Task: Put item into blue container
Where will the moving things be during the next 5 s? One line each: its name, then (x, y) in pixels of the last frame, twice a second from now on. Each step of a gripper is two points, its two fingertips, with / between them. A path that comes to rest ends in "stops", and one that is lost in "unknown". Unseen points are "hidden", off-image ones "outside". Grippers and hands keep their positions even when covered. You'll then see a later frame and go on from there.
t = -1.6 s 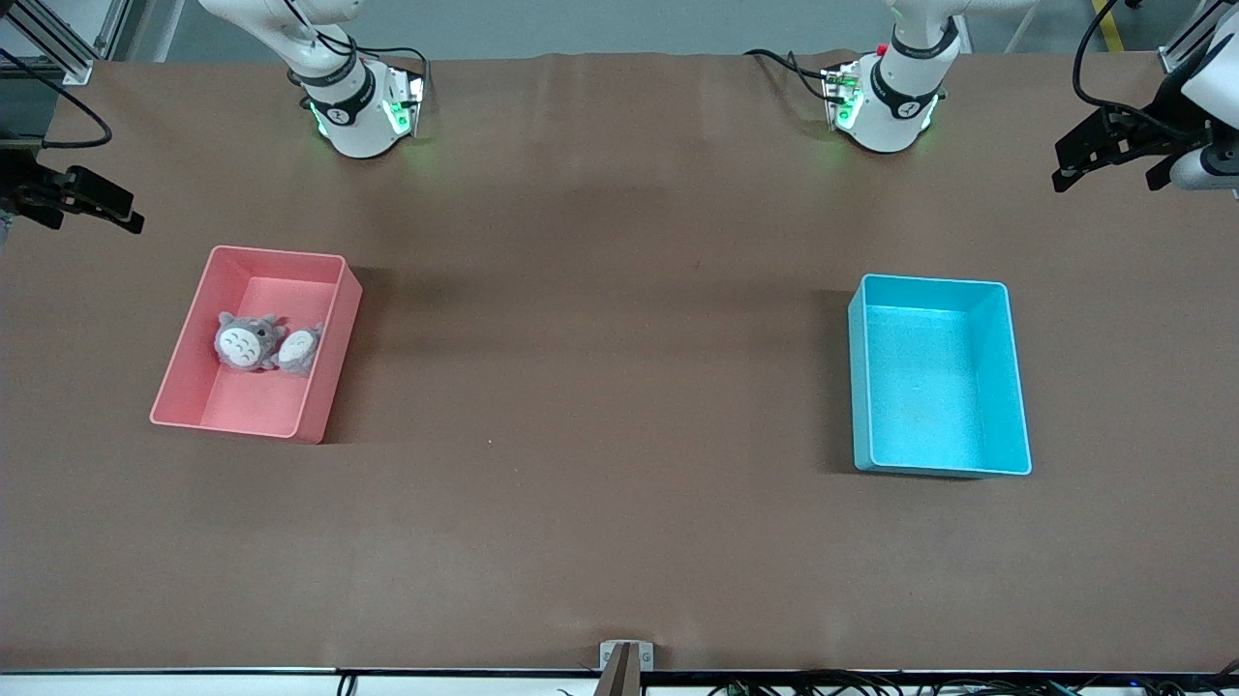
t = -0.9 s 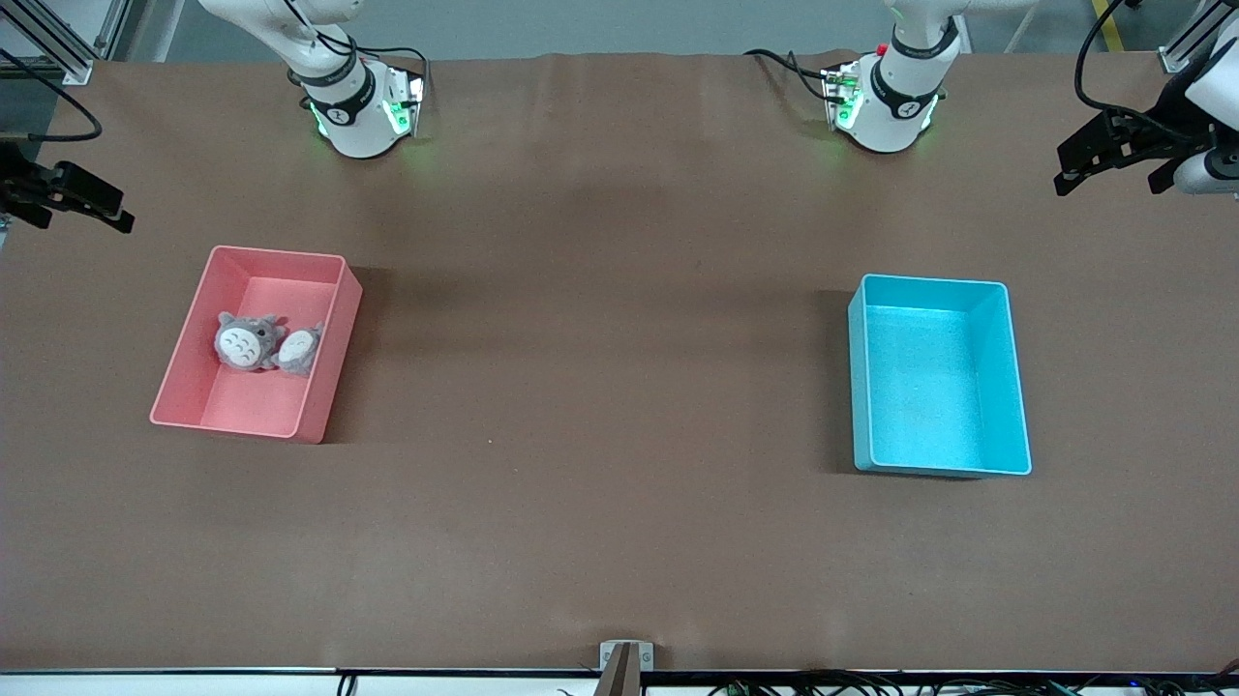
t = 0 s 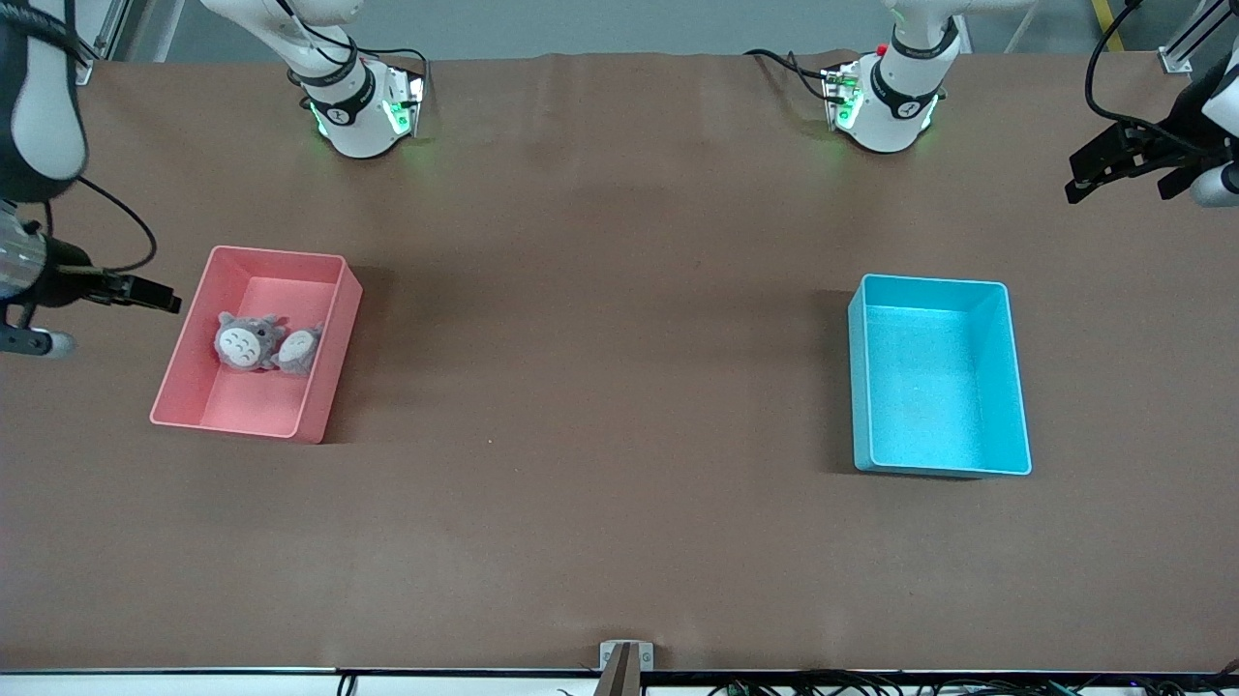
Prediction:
large gray plush toy: (246, 342) (246, 342) (246, 342) (246, 342) (246, 342) (246, 342) (247, 343) (247, 344) (238, 337) (221, 323) (387, 330)
robot's left gripper: (1071, 197)/(1156, 193) (1069, 205)/(1153, 201) (1067, 207)/(1152, 203) (1065, 208)/(1149, 204) (1063, 209)/(1146, 205) (1062, 209)/(1146, 205) (1057, 212)/(1141, 209) (934, 254)/(1012, 263) (903, 299)/(976, 309) (900, 292)/(973, 301) (903, 275)/(977, 285)
robot's right gripper: (114, 298)/(176, 306) (187, 321)/(236, 331) (207, 331)/(253, 341) (213, 332)/(257, 342) (218, 334)/(259, 344) (222, 336)/(257, 344) (229, 338)/(253, 344) (238, 341)/(246, 342) (226, 338)/(233, 340) (209, 323)/(217, 325) (378, 325)/(386, 331)

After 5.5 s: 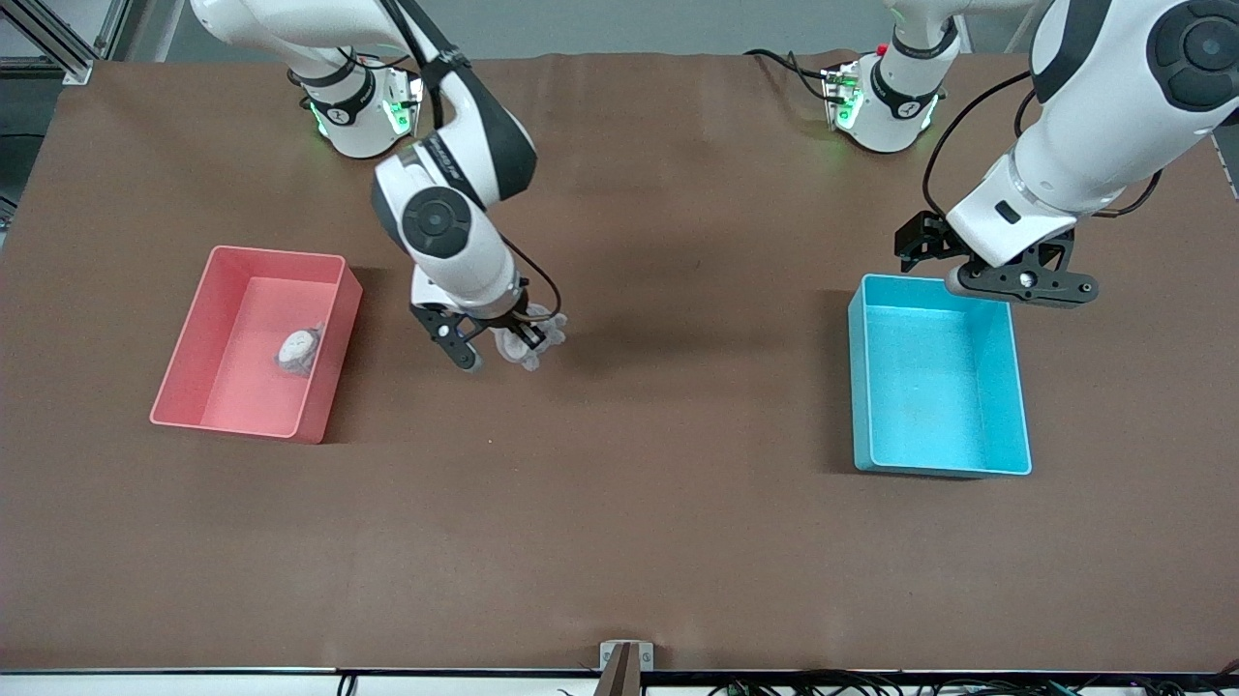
large gray plush toy: (529, 336) (577, 338) (610, 346) (615, 355) stops
robot's left gripper: (906, 267)/(980, 276) (906, 265)/(980, 274) (871, 262)/(943, 264) (828, 271)/(898, 268) (789, 272)/(854, 259) (763, 277)/(825, 258) (714, 294)/(768, 267) (660, 317)/(702, 282) (614, 345)/(644, 305) (601, 365)/(624, 325) (604, 367)/(616, 345)
robot's right gripper: (521, 327)/(527, 333) (574, 330)/(579, 337) (606, 335)/(611, 341) (608, 341)/(623, 362) (511, 350)/(554, 386) (358, 352)/(410, 379) (216, 359)/(266, 382) (258, 354)/(294, 374) (273, 348)/(309, 367) (281, 336)/(317, 354) (280, 333)/(316, 349)

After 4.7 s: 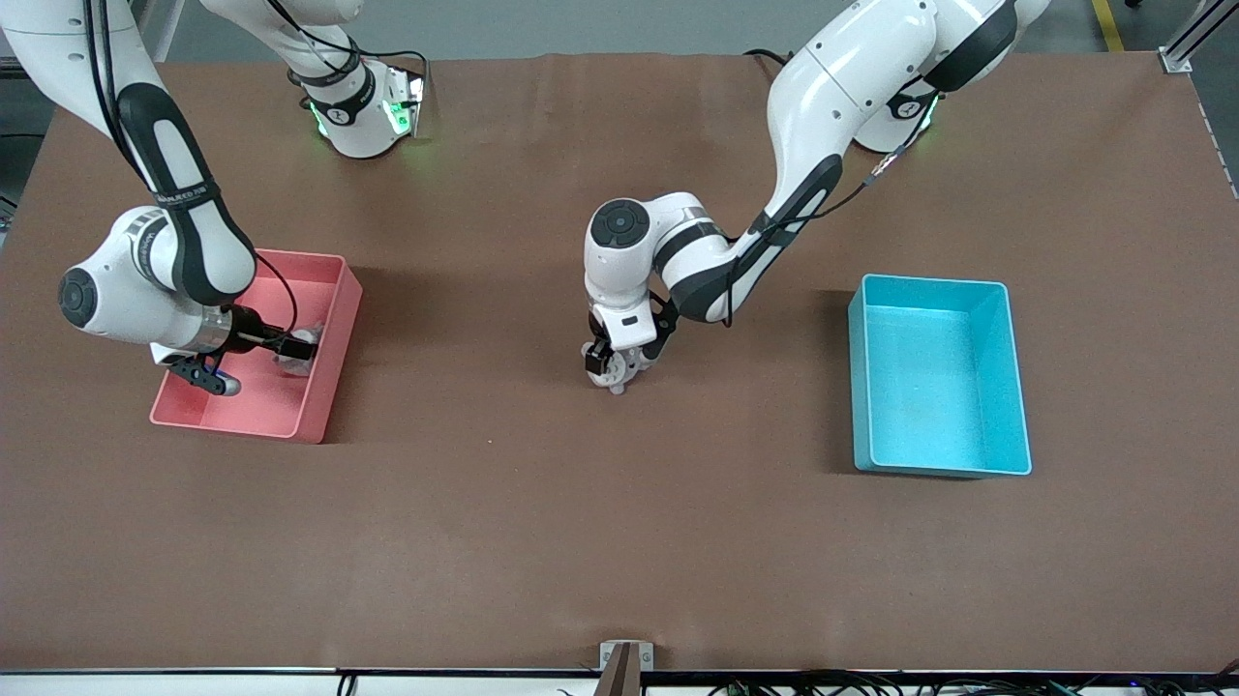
large gray plush toy: (616, 360) (619, 367) (719, 389) (832, 401) (914, 398) (930, 393) (945, 388) stops
small gray plush toy: (298, 350) (298, 350) (298, 350) (296, 351) (333, 351) (431, 347) (529, 344) (591, 348) (593, 361) (583, 369) (579, 366)
robot's left gripper: (601, 368)/(621, 332) (609, 370)/(616, 358) (678, 395)/(686, 385) (825, 401)/(836, 393) (919, 401)/(929, 396) (917, 407)/(958, 387) (894, 405)/(949, 380) (806, 395)/(855, 365) (704, 396)/(741, 359) (646, 393)/(676, 354) (599, 377)/(624, 338)
robot's right gripper: (281, 333)/(317, 350) (281, 332)/(317, 349) (292, 336)/(314, 346) (297, 341)/(308, 346) (260, 341)/(270, 345) (284, 322)/(296, 329) (489, 321)/(498, 331) (605, 329)/(613, 339) (595, 341)/(604, 353) (565, 338)/(599, 376) (409, 357)/(462, 384)

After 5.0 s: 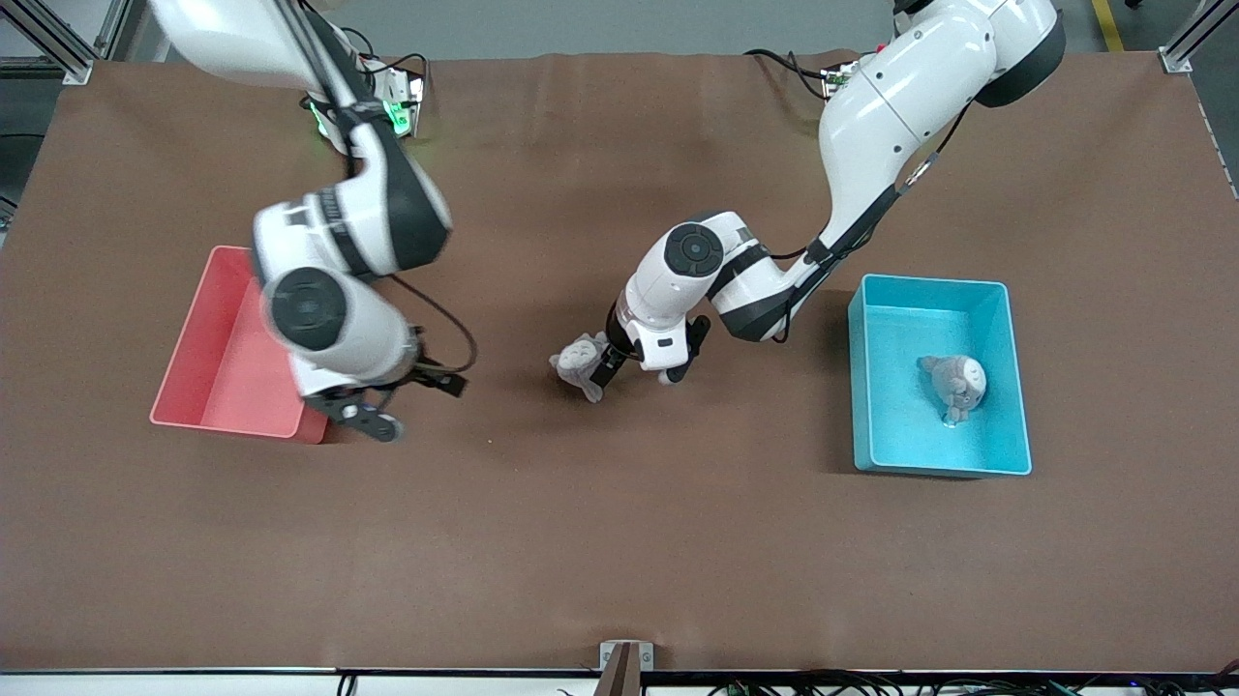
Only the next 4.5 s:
small gray plush toy: (579, 365) (577, 368) (575, 371) (617, 411) (744, 414) (851, 393) (927, 384) (894, 400) stops
robot's left gripper: (598, 378)/(622, 338) (582, 376)/(603, 338) (584, 380)/(597, 359) (625, 413)/(632, 405) (757, 417)/(768, 411) (889, 399)/(902, 395) (937, 392)/(962, 384) (975, 395)/(1042, 372) (1022, 341)/(1102, 319) (1024, 290)/(1114, 279)
robot's right gripper: (401, 358)/(455, 384) (213, 365)/(276, 371) (118, 332)/(184, 338) (64, 312)/(136, 320) (76, 301)/(147, 308) (82, 288)/(154, 294) (72, 271)/(145, 276) (57, 238)/(131, 244) (50, 218)/(126, 223) (40, 201)/(119, 205)

